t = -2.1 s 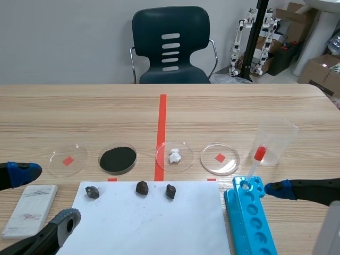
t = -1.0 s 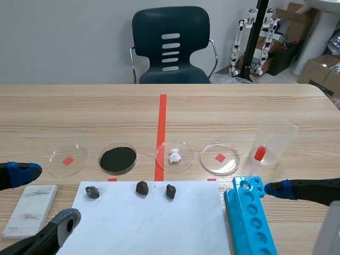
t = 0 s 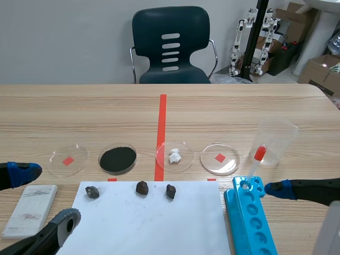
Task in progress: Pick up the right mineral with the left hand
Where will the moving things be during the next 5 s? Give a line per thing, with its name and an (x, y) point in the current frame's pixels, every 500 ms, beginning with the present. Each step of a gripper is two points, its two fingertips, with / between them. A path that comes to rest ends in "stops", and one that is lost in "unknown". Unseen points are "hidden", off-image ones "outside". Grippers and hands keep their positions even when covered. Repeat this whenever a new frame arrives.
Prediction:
robot's left gripper: (30, 171)/(63, 206) (49, 153)/(81, 183) (107, 154)/(135, 177) (120, 157)/(151, 170) (109, 175)/(144, 178) (133, 177)/(170, 181) (149, 189)/(184, 195) (160, 173)/(194, 179) (159, 178)/(191, 185) (159, 182)/(191, 190) (158, 181)/(189, 188)

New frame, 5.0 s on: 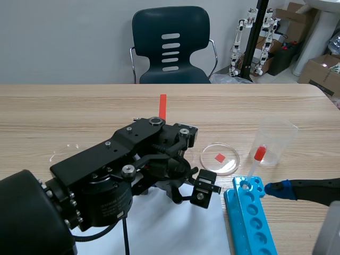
robot's left gripper: (158, 181)/(189, 188) (158, 185)/(187, 192) (158, 184)/(187, 191) (157, 186)/(185, 193) (158, 185)/(180, 191) (160, 186)/(171, 189) (162, 186)/(169, 188) (162, 173)/(170, 175) (137, 144)/(145, 146) (71, 137)/(80, 139) (19, 161)/(29, 166)

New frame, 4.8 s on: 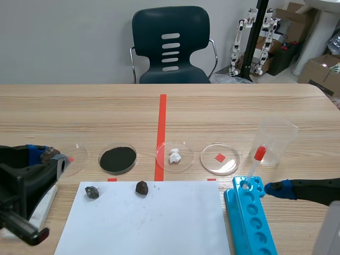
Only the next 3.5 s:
dark mineral rock: (50, 156) (0, 173) stops
robot's left gripper: (42, 149)/(51, 153) outside stops

